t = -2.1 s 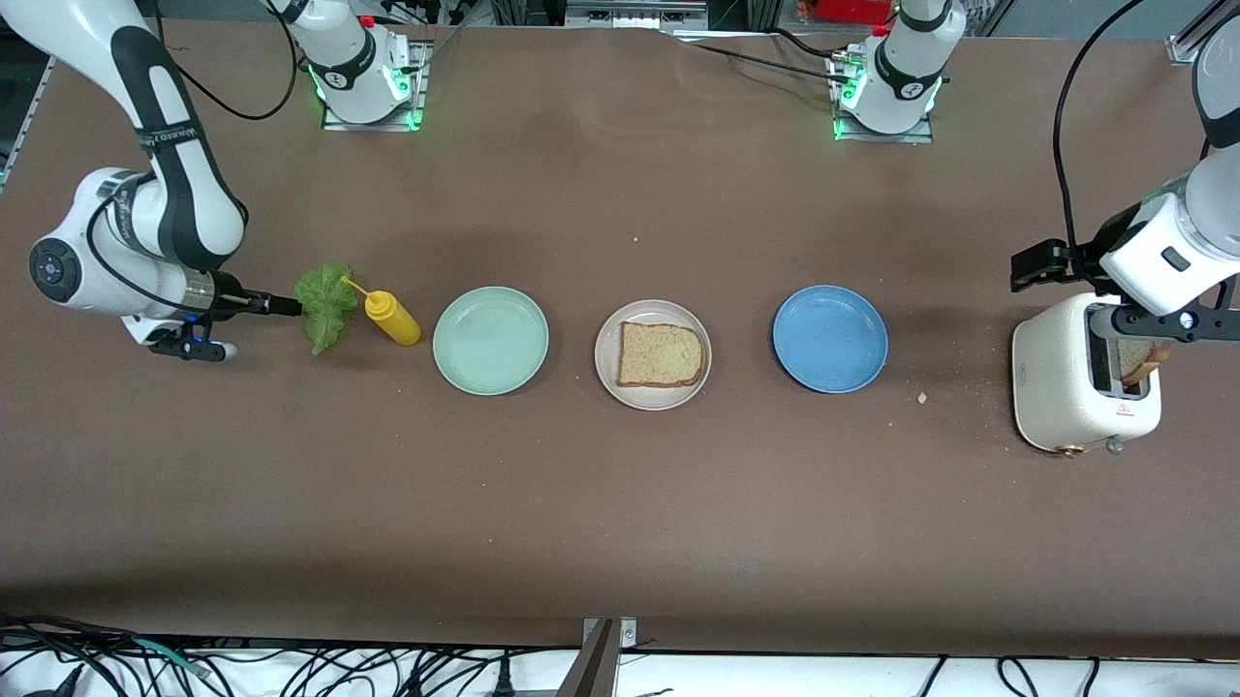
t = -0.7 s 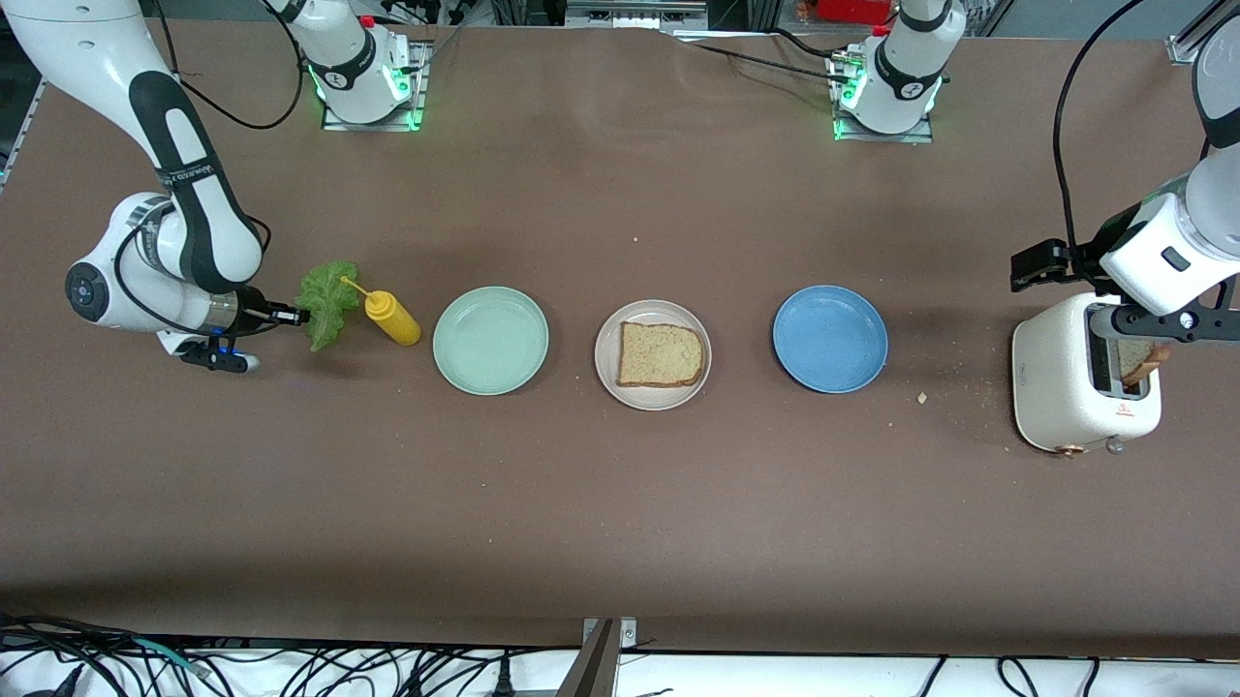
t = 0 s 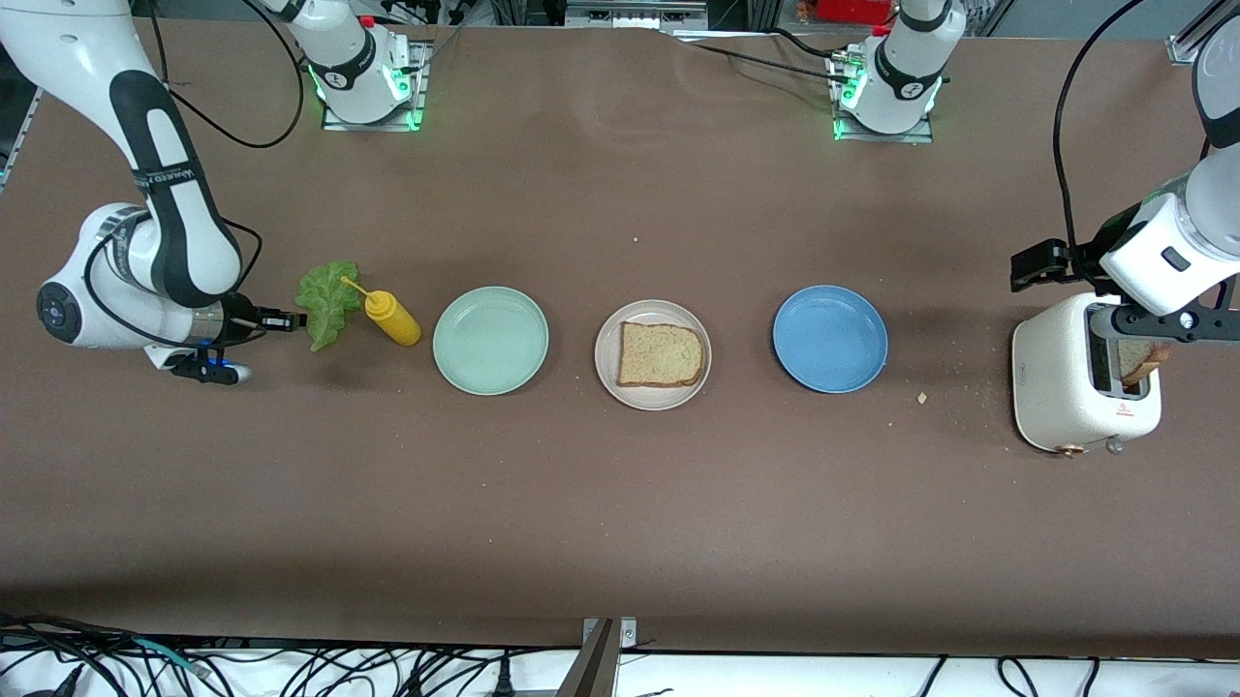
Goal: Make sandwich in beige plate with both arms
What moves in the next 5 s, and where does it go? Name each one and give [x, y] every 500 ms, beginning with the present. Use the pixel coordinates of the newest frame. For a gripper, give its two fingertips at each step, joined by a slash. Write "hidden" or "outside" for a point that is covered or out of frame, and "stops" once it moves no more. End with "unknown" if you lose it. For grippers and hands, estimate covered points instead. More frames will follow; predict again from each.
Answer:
green lettuce leaf: [327, 302] [327, 302] [327, 298] [307, 314] [275, 300] [292, 292] [442, 312] [591, 333] [674, 350] [669, 349] [664, 349]
robot's right gripper: [294, 318]/[300, 319] [290, 313]/[324, 318] [308, 311]/[317, 312] [293, 328]/[294, 328] [258, 324]/[260, 324] [263, 288]/[265, 288] [429, 302]/[431, 302] [590, 341]/[591, 343] [646, 361]/[647, 362] [644, 350]/[652, 366] [600, 352]/[631, 389]

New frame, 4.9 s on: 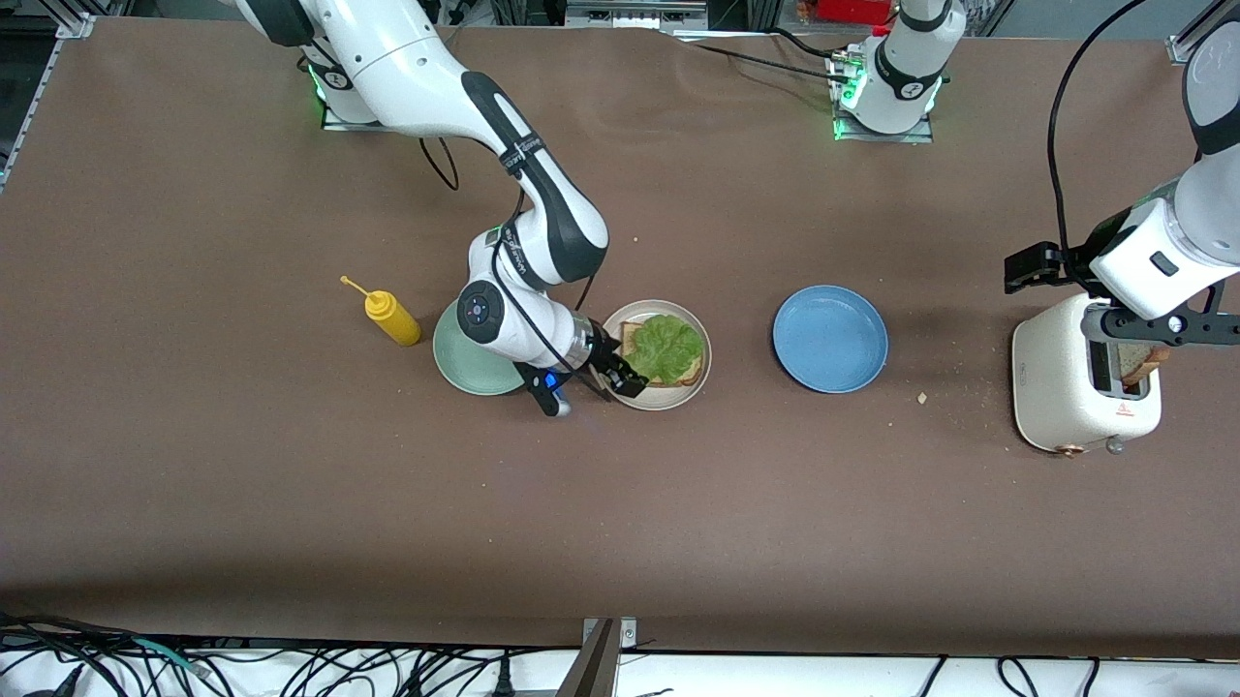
bread slice: [1137, 356] [1137, 356] [1137, 356] [1138, 352] [1139, 343] [1139, 343] [1140, 343] [1142, 343] [1158, 343] [1121, 337] [1076, 330]
robot's left gripper: [1010, 284]/[1087, 289] [1014, 293]/[1091, 297] [1054, 318]/[1129, 323] [1117, 337]/[1188, 348] [1139, 339]/[1207, 354] [1131, 339]/[1195, 352] [1137, 339]/[1175, 346] [1150, 340]/[1159, 342] [1181, 341]/[1187, 342] [1219, 323]/[1225, 325] [1148, 314]/[1154, 317]
robot's right gripper: [615, 349]/[640, 383] [520, 346]/[563, 379] [387, 297]/[449, 317] [263, 270]/[337, 281] [213, 275]/[285, 279] [153, 254]/[229, 256] [110, 219]/[186, 227] stops

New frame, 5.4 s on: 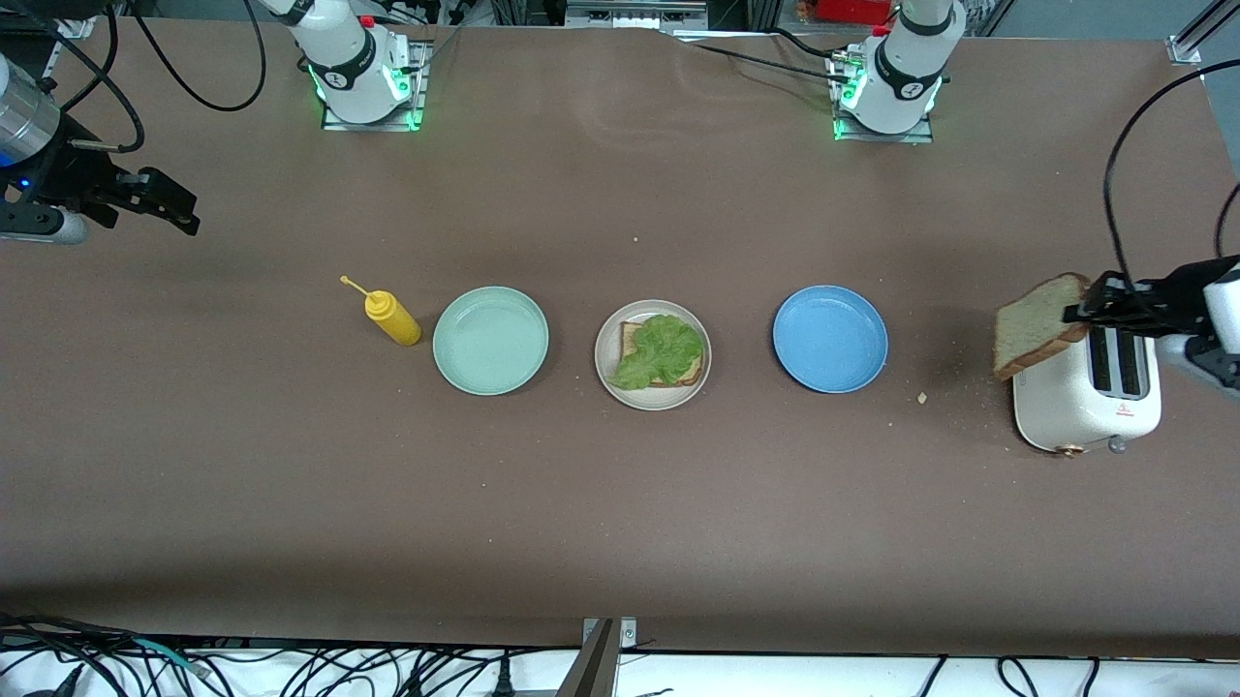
bread slice: [1040, 325] [944, 326] [894, 330] [825, 336] [760, 355] [691, 356] [658, 338] [650, 335] [640, 336] stops
robot's left gripper: [1062, 315]/[1067, 318] [966, 323]/[970, 324] [916, 328]/[919, 329] [853, 341]/[855, 341] [784, 364]/[786, 363] [708, 354]/[712, 354] [673, 335]/[676, 335] [665, 332]/[668, 332] [653, 334]/[656, 334] [655, 338]/[660, 337] [659, 349]/[688, 346]
robot's right gripper: [116, 221]/[191, 228] [117, 221]/[191, 228] [117, 221]/[191, 228] [116, 223]/[191, 230] [118, 235]/[192, 241] [123, 254]/[197, 260] [117, 253]/[191, 259] [100, 241]/[177, 249] [99, 230]/[177, 238] stops

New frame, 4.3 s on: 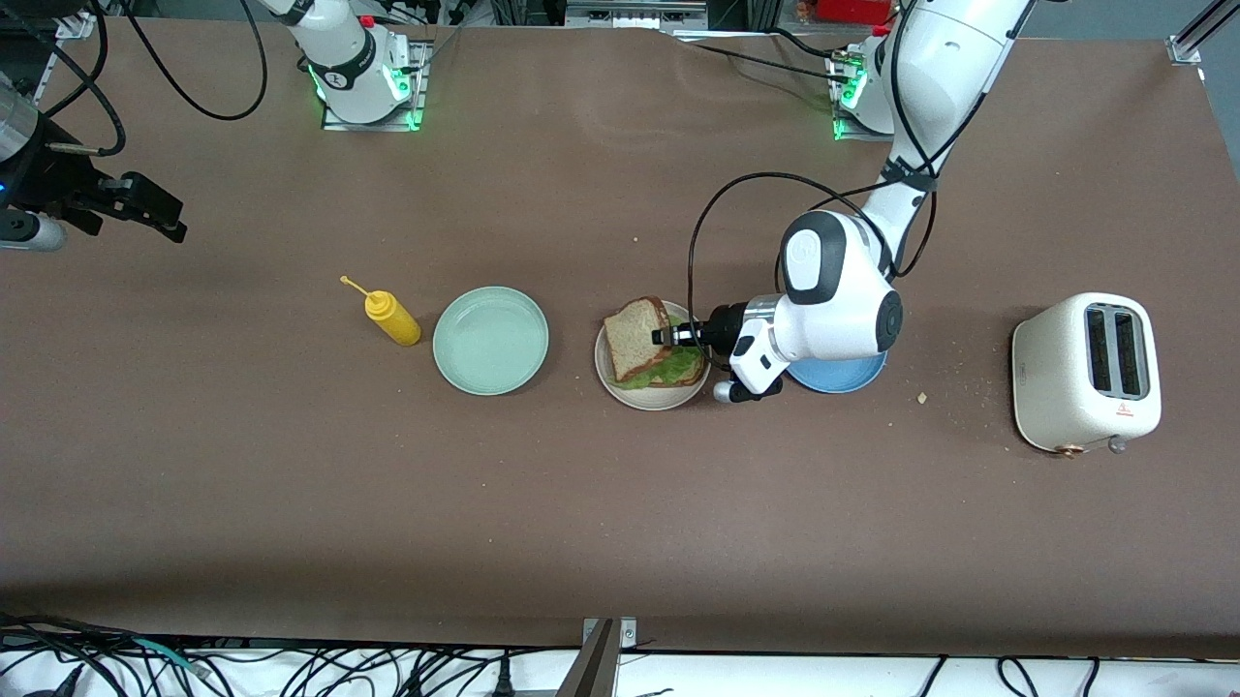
robot's left gripper: [653, 336]/[657, 335] [658, 345]/[676, 343] [668, 357]/[703, 352] [695, 376]/[729, 368] [748, 373]/[788, 370] [838, 360]/[887, 362] [920, 330]/[979, 334] [990, 285]/[1057, 288] [1028, 268]/[1100, 270] [1048, 246]/[1123, 248] [1056, 223]/[1134, 226]
robot's right gripper: [101, 228]/[178, 235] [101, 227]/[179, 234] [108, 245]/[184, 252] [114, 262]/[190, 269] [136, 263]/[212, 266] [137, 259]/[213, 262] [130, 250]/[202, 256] [122, 240]/[194, 249] stops

